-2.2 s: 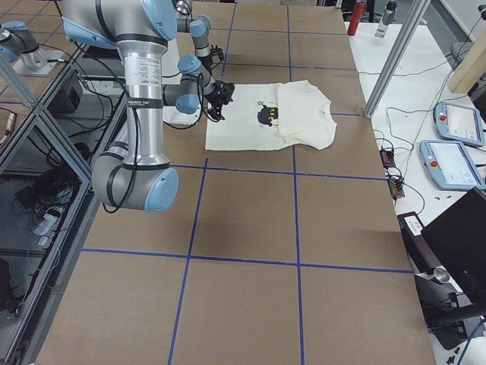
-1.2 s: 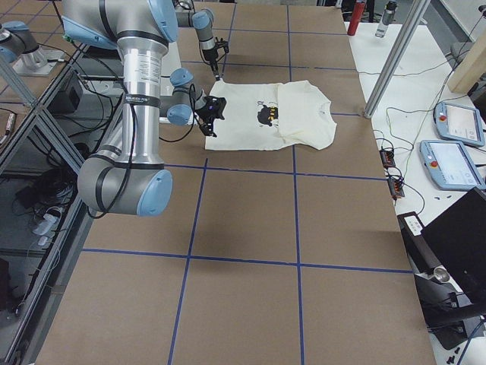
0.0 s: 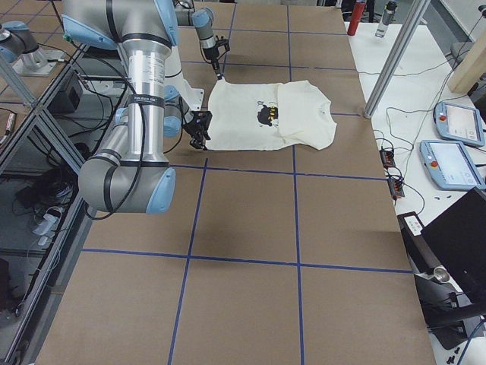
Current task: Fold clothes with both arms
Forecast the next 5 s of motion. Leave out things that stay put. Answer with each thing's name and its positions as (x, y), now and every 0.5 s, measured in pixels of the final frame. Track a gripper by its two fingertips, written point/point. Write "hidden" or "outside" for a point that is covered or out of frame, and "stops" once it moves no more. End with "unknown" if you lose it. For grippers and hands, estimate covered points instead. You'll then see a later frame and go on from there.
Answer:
robot's left gripper: (221, 80)/(221, 80) (220, 80)/(220, 80) (220, 80)/(220, 80) (220, 80)/(220, 80) (220, 80)/(220, 80) (217, 67)/(217, 67) (214, 39)/(214, 39) (244, 42)/(244, 42) (276, 55)/(276, 55) (294, 72)/(294, 72) (296, 79)/(296, 80)
robot's right gripper: (210, 141)/(207, 150) (210, 143)/(208, 151) (210, 146)/(208, 150) (209, 146)/(208, 149) (209, 146)/(209, 146) (207, 124)/(206, 124) (209, 97)/(209, 98) (238, 95)/(238, 96) (277, 115)/(277, 115) (298, 134)/(298, 134) (301, 141)/(301, 142)

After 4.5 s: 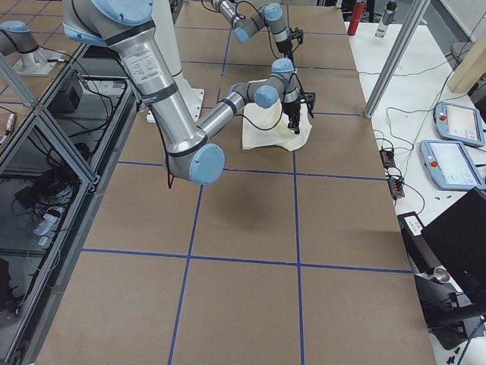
cream shirt with black print: (276, 113) (276, 114) (276, 114) (276, 115) (276, 115) (276, 115) (275, 114) (273, 112) (283, 106) (294, 100) (304, 94)
robot's left gripper: (293, 72)/(293, 72) (296, 79)/(296, 80) (295, 79)/(294, 83) (278, 77)/(276, 83) (261, 78)/(258, 83) (255, 82)/(253, 87) (253, 85)/(253, 86) (261, 77)/(261, 78) (299, 67)/(299, 67) (329, 69)/(328, 69) (330, 62)/(330, 67)
robot's right gripper: (298, 134)/(297, 134) (301, 141)/(301, 141) (302, 136)/(300, 142) (304, 122)/(303, 137) (303, 121)/(302, 137) (303, 121)/(302, 137) (303, 122)/(302, 137) (303, 122)/(302, 138) (303, 122)/(302, 138) (303, 121)/(302, 137) (301, 115)/(298, 131)

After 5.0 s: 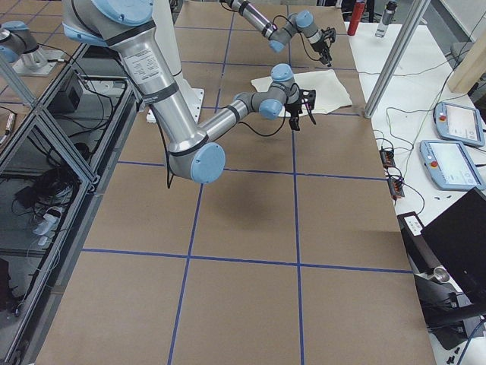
cream shirt with black print: (305, 94) (305, 94) (305, 94) (305, 94) (305, 94) (304, 94) (296, 101) (288, 108) (283, 113) stops
robot's left gripper: (330, 62)/(329, 67) (319, 53)/(316, 62) (314, 52)/(311, 60) (313, 53)/(310, 60) (313, 53)/(310, 61) (313, 53)/(310, 61) (313, 54)/(309, 61) (312, 54)/(309, 62) (308, 58)/(305, 65) (284, 68)/(283, 71) (257, 80)/(260, 80)
robot's right gripper: (301, 114)/(298, 130) (302, 103)/(297, 116) (296, 108)/(293, 117) (293, 112)/(290, 119) (291, 113)/(289, 119) (290, 114)/(290, 115) (286, 115)/(286, 115) (260, 124)/(260, 124) (257, 118)/(255, 125) (253, 110)/(251, 127) (252, 109)/(250, 126)

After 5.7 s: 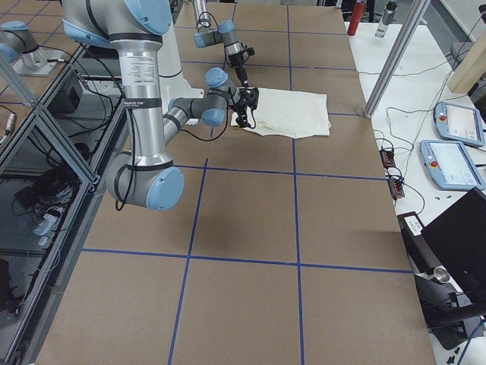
robot's right gripper: (253, 108)/(250, 126) (253, 109)/(250, 126) (253, 109)/(250, 126) (253, 109)/(250, 126) (253, 109)/(250, 127) (254, 106)/(246, 121) (247, 111)/(237, 122) (245, 117)/(235, 127) stops

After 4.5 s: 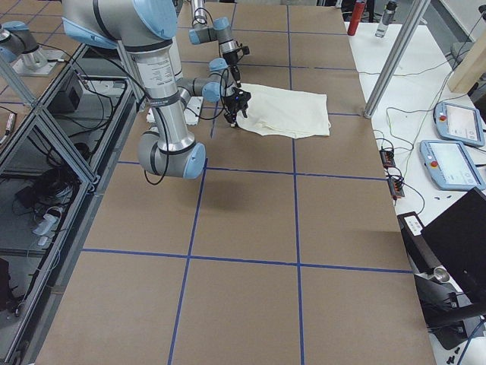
cream shirt with black print: (283, 112) (283, 112) (283, 112) (282, 110) (273, 108) (262, 108) (255, 109) (258, 110) (260, 111) (263, 112) (265, 112)
robot's left gripper: (240, 89)/(240, 89) (240, 89)/(240, 89) (240, 89)/(240, 89) (240, 87)/(240, 87) (234, 68)/(234, 68) (223, 55)/(223, 55) (230, 67)/(230, 67) (247, 71)/(247, 71) (263, 75)/(263, 76) (270, 82)/(270, 82) (274, 84)/(274, 84)
robot's right gripper: (246, 118)/(238, 127) (245, 119)/(237, 127) (242, 124)/(241, 125) (242, 118)/(242, 119) (237, 100)/(236, 101) (224, 92)/(223, 93) (236, 103)/(236, 104) (252, 110)/(251, 110) (260, 117)/(260, 117) (269, 121)/(268, 122) (274, 125)/(274, 126)

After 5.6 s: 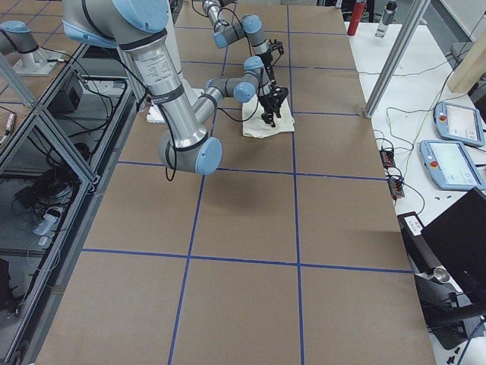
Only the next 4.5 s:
robot's left gripper: (274, 83)/(275, 85) (276, 74)/(276, 82) (276, 73)/(276, 80) (275, 72)/(275, 79) (274, 73)/(273, 79) (262, 81)/(261, 87) (255, 87)/(255, 90) (255, 88)/(255, 90) (254, 90)/(254, 90) (252, 90)/(251, 93)
robot's right gripper: (279, 119)/(274, 127) (275, 106)/(270, 119) (272, 113)/(269, 125) (286, 123)/(282, 133) (303, 132)/(300, 143) (307, 129)/(305, 140) stops

